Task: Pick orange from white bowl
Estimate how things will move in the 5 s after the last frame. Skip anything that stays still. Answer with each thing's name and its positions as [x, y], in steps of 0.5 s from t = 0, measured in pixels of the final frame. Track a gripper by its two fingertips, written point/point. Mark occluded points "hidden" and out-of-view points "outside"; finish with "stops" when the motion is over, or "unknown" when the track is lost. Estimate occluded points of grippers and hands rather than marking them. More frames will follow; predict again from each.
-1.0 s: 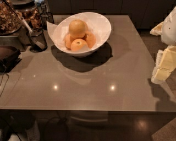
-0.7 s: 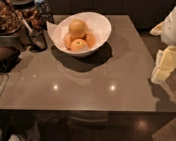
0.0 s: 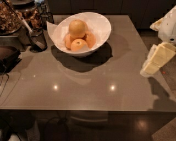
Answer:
white robot gripper: [143, 74]/[151, 27] [133, 62]/[145, 21] [131, 62]/[144, 21] [121, 57]/[135, 17] [111, 51]/[127, 14] [102, 47]/[119, 11] [97, 44]/[113, 10] [91, 42]/[106, 9] [86, 41]/[102, 9] [81, 39]/[96, 9] [79, 39]/[92, 10]

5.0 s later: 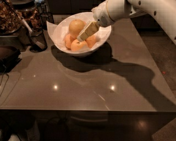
orange: [77, 29] [77, 29] [77, 29] [77, 29] [77, 29] [77, 29] [77, 29] [77, 29] [77, 29] [75, 25] [74, 24]
white robot gripper: [79, 39]/[92, 10] [78, 38]/[90, 11] [77, 38]/[89, 12] [76, 38]/[87, 14] [75, 39]/[85, 15] [75, 40]/[84, 17] [73, 39]/[80, 19] [73, 36]/[78, 21] [73, 36]/[78, 21] [71, 33]/[76, 17] [69, 33]/[75, 16]

